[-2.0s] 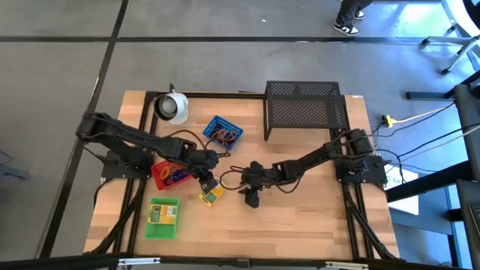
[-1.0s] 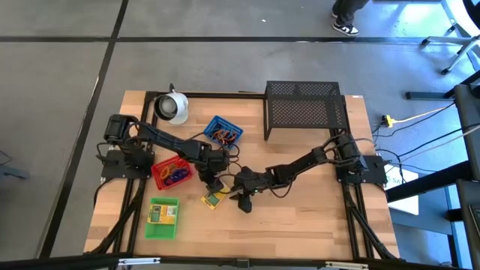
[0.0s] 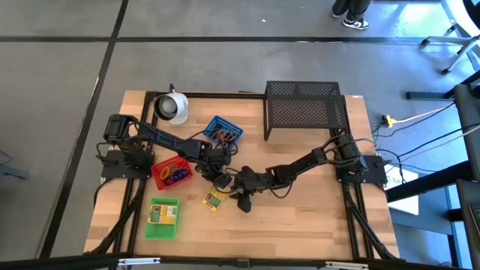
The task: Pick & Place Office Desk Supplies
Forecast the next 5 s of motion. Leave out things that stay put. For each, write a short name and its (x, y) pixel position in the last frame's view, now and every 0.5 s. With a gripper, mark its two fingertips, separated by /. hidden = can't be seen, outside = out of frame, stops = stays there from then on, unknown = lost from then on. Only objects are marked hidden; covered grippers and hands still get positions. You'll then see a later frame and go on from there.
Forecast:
yellow crayon box: (217, 197) (217, 196) (217, 195) (222, 196) (226, 193) (228, 192) (230, 190) (232, 189) stops
robot's left gripper: (218, 184)/(223, 187) (212, 189)/(216, 194) (203, 202)/(203, 211) (205, 202)/(208, 211) (213, 200)/(218, 205) (215, 200)/(218, 200) (218, 199)/(218, 199) (225, 202)/(225, 202) (232, 203)/(232, 203) (232, 201)/(232, 201) (234, 197)/(234, 197)
robot's right gripper: (231, 197)/(232, 189) (234, 195)/(235, 188) (232, 193)/(235, 187) (230, 189)/(234, 182) (231, 195)/(235, 187) (231, 195)/(235, 187) (236, 203)/(240, 195) (233, 196)/(239, 190) (231, 193)/(237, 187) (237, 200)/(238, 190) (241, 196)/(239, 183)

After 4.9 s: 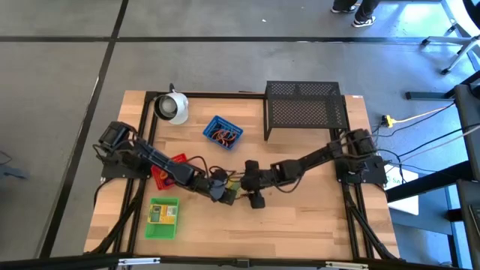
yellow crayon box: (233, 187) (235, 184) (236, 181) (234, 181) (232, 181) (230, 181) (230, 182) (230, 182) (233, 181) (235, 177) (242, 172)
robot's left gripper: (232, 198)/(232, 198) (237, 195)/(237, 195) (237, 194)/(238, 194) (240, 193)/(240, 193) (233, 190)/(233, 190) (216, 172)/(216, 172) (216, 179)/(216, 179) (219, 182)/(219, 182) (219, 184)/(219, 184) (220, 181)/(220, 181) (217, 175)/(217, 176)
robot's right gripper: (242, 197)/(240, 185) (239, 189)/(239, 176) (240, 185)/(240, 173) (238, 191)/(237, 179) (244, 191)/(244, 187) (242, 197)/(240, 186) (239, 197)/(234, 188) (238, 192)/(234, 183) (237, 187)/(236, 183) (238, 180)/(238, 179) (241, 176)/(241, 175)

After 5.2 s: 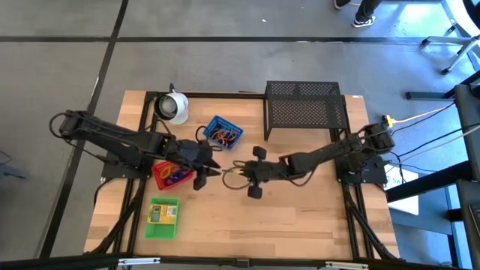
yellow crayon box: (247, 170) (241, 171) (238, 170) (233, 169) (204, 179) (161, 209) (163, 215) (165, 219) stops
robot's left gripper: (220, 169)/(220, 174) (227, 163)/(226, 172) (227, 167)/(227, 175) (225, 171)/(225, 172) (201, 180)/(201, 181) (158, 210)/(159, 210) (156, 214)/(158, 216) (157, 209)/(164, 212) (189, 172)/(194, 177) (214, 142)/(218, 151) (228, 142)/(230, 151)
robot's right gripper: (240, 175)/(240, 173) (234, 173)/(234, 171) (231, 170)/(231, 168) (230, 174)/(231, 168) (255, 169)/(256, 157) (278, 165)/(278, 156) (280, 168)/(281, 158) (276, 167)/(276, 156) (261, 163)/(260, 153) (270, 158)/(272, 148) (273, 158)/(276, 149)

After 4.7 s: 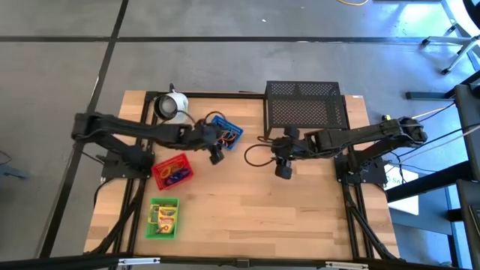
blue basket with rubber bands: (223, 133) (222, 133) (222, 138) (236, 153) (249, 160) (250, 160) (248, 160) (249, 159) (254, 149) (270, 123) (316, 111)
robot's left gripper: (221, 137)/(225, 145) (228, 144)/(229, 153) (227, 152)/(227, 153) (236, 175)/(236, 175) (251, 176)/(250, 177) (248, 170)/(246, 175) (224, 159)/(225, 164) (221, 151)/(223, 156) (219, 146)/(220, 150) (217, 137)/(218, 142) (217, 126)/(219, 131)
robot's right gripper: (272, 158)/(274, 149) (273, 158)/(276, 149) (273, 159)/(276, 150) (278, 170)/(280, 161) (279, 174)/(280, 165) (276, 175)/(275, 163) (266, 179)/(262, 168) (266, 173)/(263, 167) (263, 165)/(263, 165) (278, 140)/(278, 140) (324, 129)/(324, 128)

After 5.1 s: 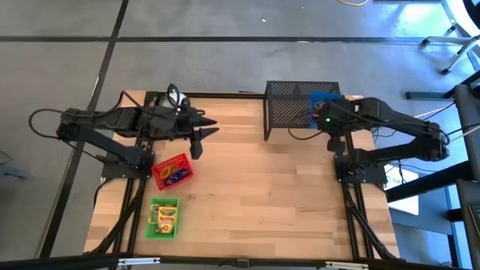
blue basket with rubber bands: (325, 110) (330, 108) (334, 105) stops
red basket with colored rings: (173, 172) (173, 172) (173, 172) (173, 172) (173, 172) (184, 168) (204, 161) (224, 154) (239, 149) stops
robot's left gripper: (217, 123)/(219, 129) (220, 107)/(222, 113) (220, 102)/(223, 111) (204, 125)/(208, 134) (184, 166)/(189, 172) (188, 168)/(196, 169) (203, 174)/(204, 174) (232, 170)/(232, 170) (242, 167)/(243, 168) (242, 155)/(245, 162) (223, 144)/(226, 150)
robot's right gripper: (328, 128)/(328, 128) (339, 124)/(339, 123) (342, 121)/(343, 116) (337, 114)/(341, 105) (329, 113)/(333, 104) (326, 113)/(329, 105) (326, 113)/(330, 105) (325, 111)/(328, 103) (318, 111)/(321, 104) (310, 112)/(313, 105) (272, 135)/(273, 128)

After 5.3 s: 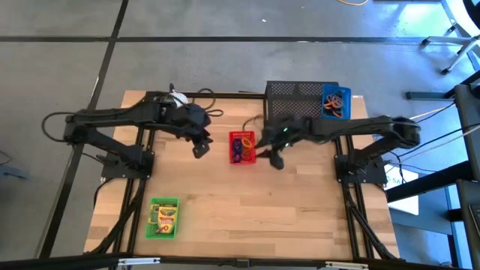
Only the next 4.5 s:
red basket with colored rings: (242, 148) (242, 148) (240, 141) (237, 135) (234, 129) (274, 111) (302, 101) (309, 103) stops
robot's left gripper: (210, 136)/(213, 142) (203, 130)/(205, 135) (202, 130)/(204, 136) (202, 130)/(204, 136) (202, 127)/(204, 132) (201, 124)/(204, 129) (208, 119)/(211, 123) (211, 117)/(214, 122) (202, 163)/(205, 171) (175, 209)/(177, 220)
robot's right gripper: (255, 156)/(255, 147) (247, 169)/(247, 160) (246, 165)/(246, 159) (243, 163)/(243, 162) (242, 144)/(242, 144) (282, 117)/(282, 116) (306, 117)/(306, 116) (314, 121)/(314, 118) (313, 117)/(315, 107) (314, 105)/(317, 95)

